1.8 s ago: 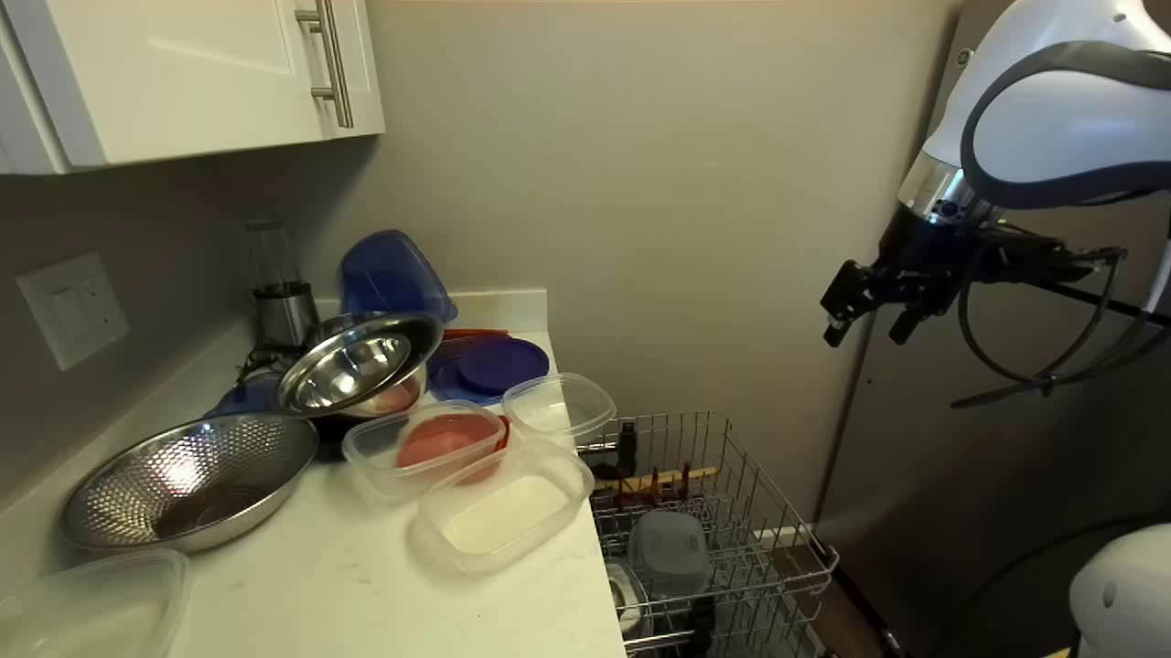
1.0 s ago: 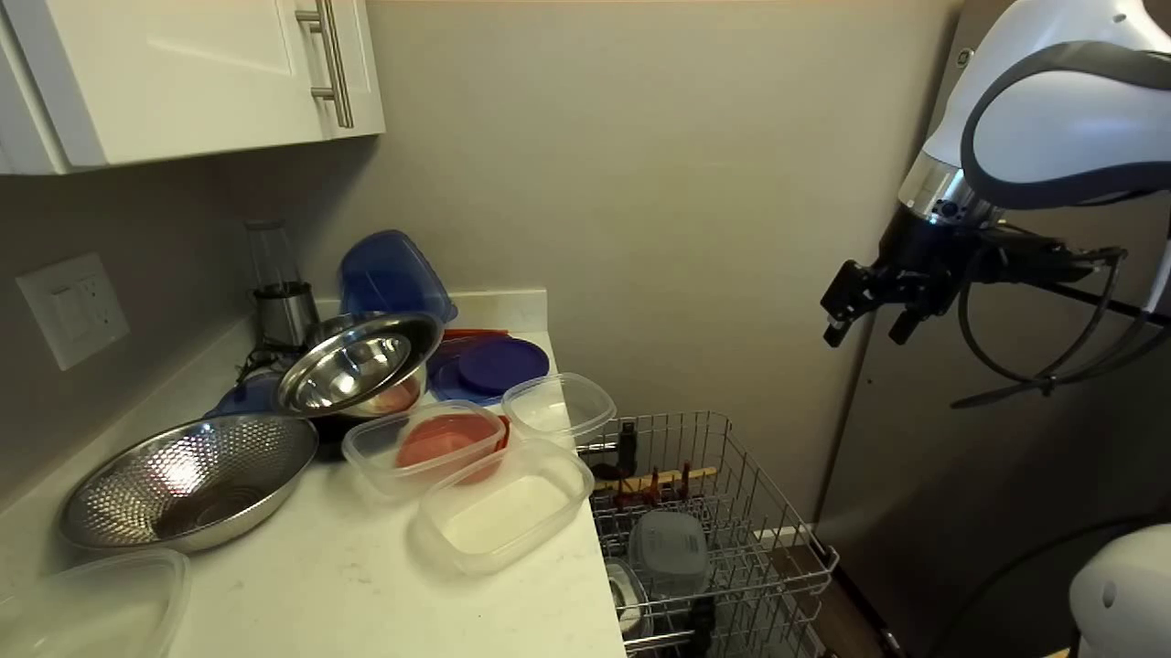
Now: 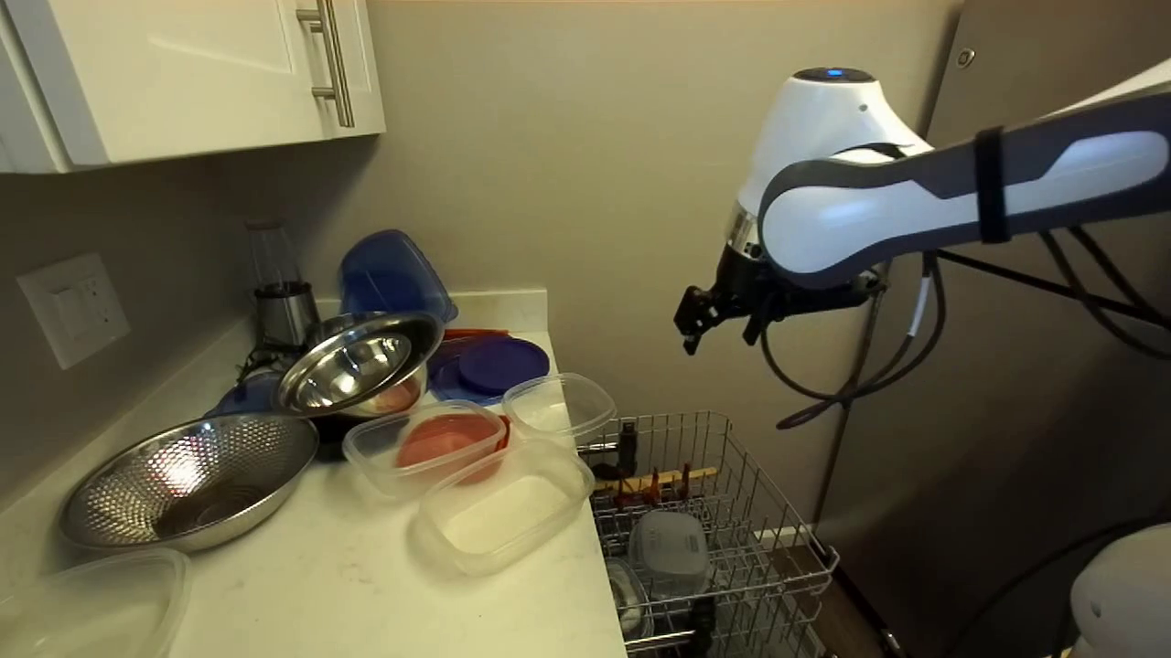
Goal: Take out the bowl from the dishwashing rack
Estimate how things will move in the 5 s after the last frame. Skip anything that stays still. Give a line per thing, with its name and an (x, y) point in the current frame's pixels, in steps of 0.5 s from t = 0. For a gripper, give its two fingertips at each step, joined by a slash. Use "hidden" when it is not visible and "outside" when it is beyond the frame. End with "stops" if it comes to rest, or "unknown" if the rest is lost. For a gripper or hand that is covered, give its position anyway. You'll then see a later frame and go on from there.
gripper: (749, 341)/(694, 349) (736, 356)/(679, 357) (766, 395)/(712, 392) (772, 417)/(720, 415) (766, 415)/(714, 414) (747, 432)/(698, 428) (693, 476)/(649, 467) (699, 479)/(659, 466) (686, 479)/(647, 467) (686, 479)/(648, 467) (664, 520)/(629, 507)

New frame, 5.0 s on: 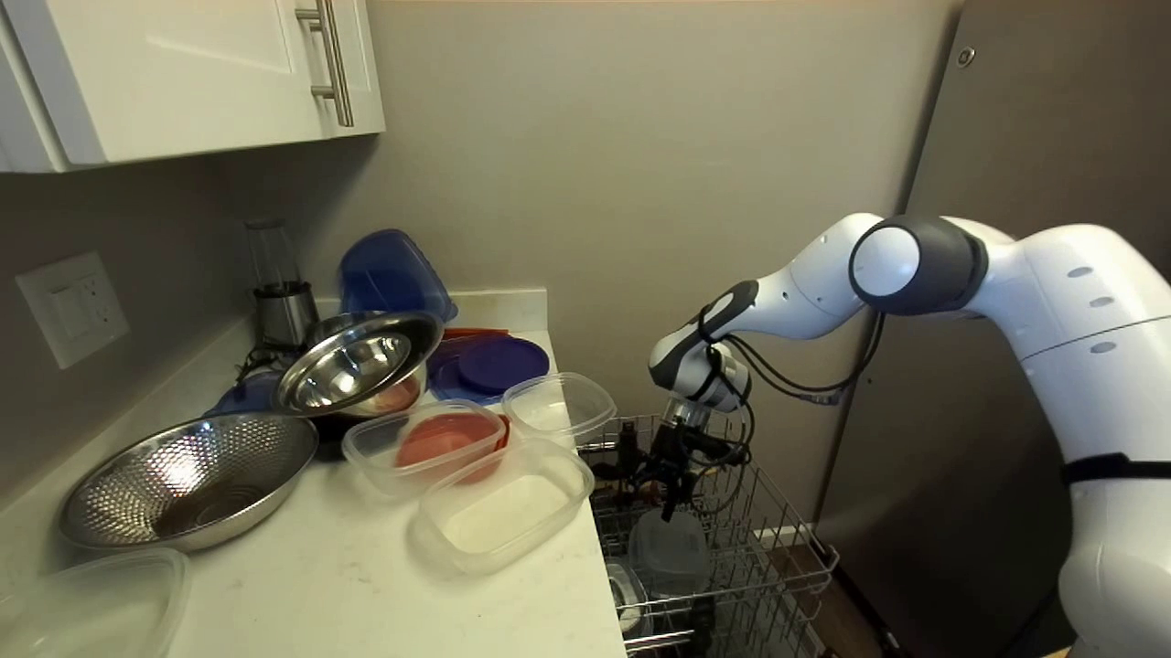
gripper: (664, 520)/(629, 507) (657, 540)/(623, 522) (643, 542)/(611, 525) (634, 548)/(602, 535) (632, 552)/(602, 545) (634, 549)/(613, 548) (635, 549)/(625, 547) (636, 552)/(634, 548) (630, 551)/(628, 550) (628, 554)/(623, 556) (629, 557)/(624, 562)

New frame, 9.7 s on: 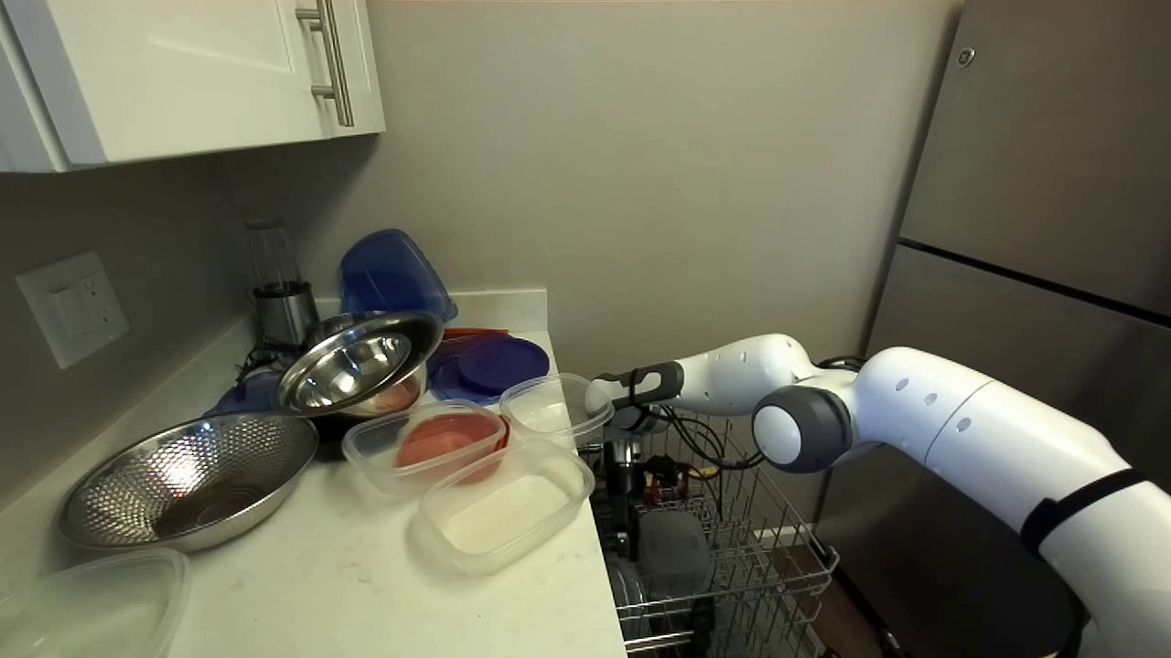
gripper: (635, 562)/(625, 557) (634, 562)/(624, 557) (632, 561)/(624, 557) (627, 560)/(620, 555) (621, 564)/(616, 558) (619, 567)/(615, 561) (607, 560)/(607, 555) (605, 563)/(612, 555) (607, 567)/(620, 556) stops

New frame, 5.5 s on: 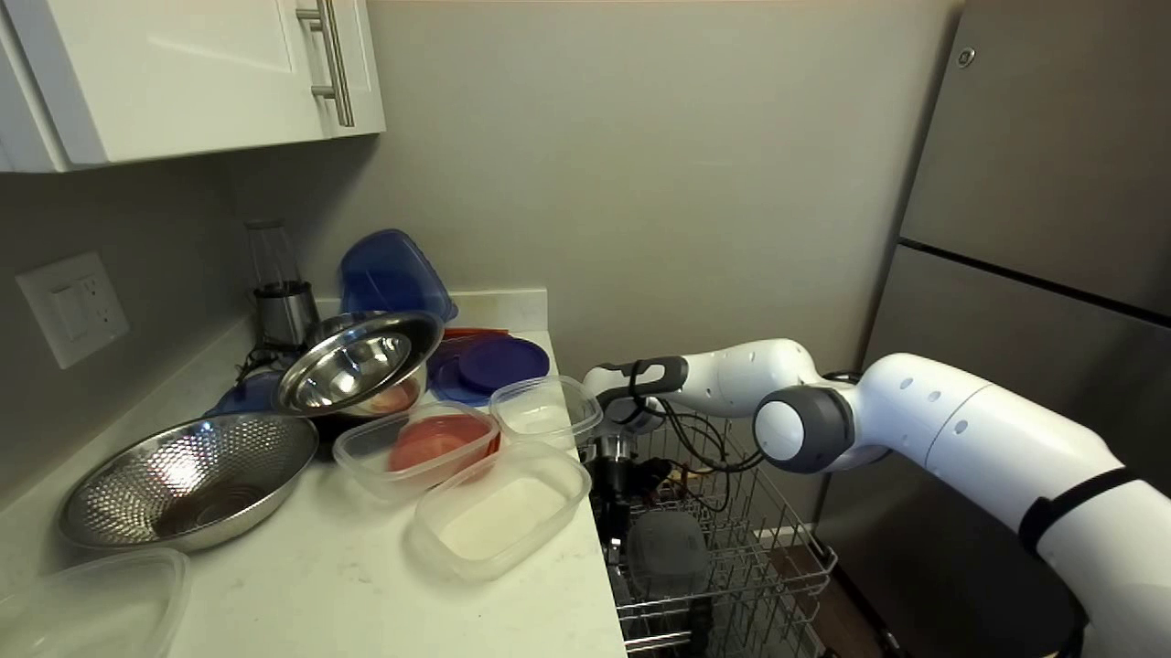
clear plastic bowl: (595, 578) (595, 567) (598, 550) (597, 535) (598, 526) (597, 507) (595, 489) (595, 473) (605, 461) (618, 450) (633, 439)
gripper: (613, 566)/(614, 565) (615, 559)/(616, 558) (623, 538)/(624, 538) (624, 520)/(625, 519) (627, 512)/(628, 511) (629, 495)/(630, 494) (629, 481)/(630, 480) (626, 460)/(626, 459) (633, 450)/(633, 449) (638, 437)/(636, 437) (648, 421)/(646, 421)

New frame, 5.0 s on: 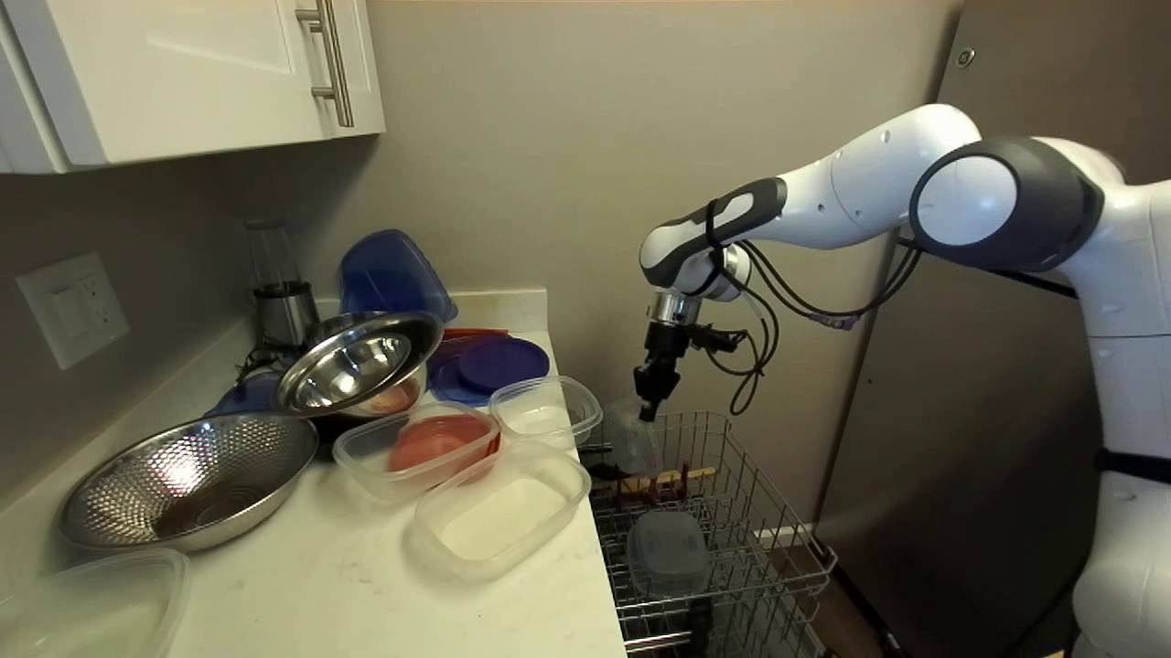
clear plastic bowl: (633, 439) (654, 432) (659, 410) (662, 397) (664, 395) (652, 381) (627, 353) (584, 330) (544, 328) (505, 332) (502, 315)
gripper: (648, 421)/(646, 421) (660, 414)/(657, 415) (661, 396)/(659, 397) (661, 384)/(658, 385) (662, 383)/(660, 384) (663, 378)/(660, 380) (634, 339)/(633, 341) (597, 317)/(596, 319) (560, 298)/(560, 300) (531, 313)/(532, 315) (536, 287)/(538, 289)

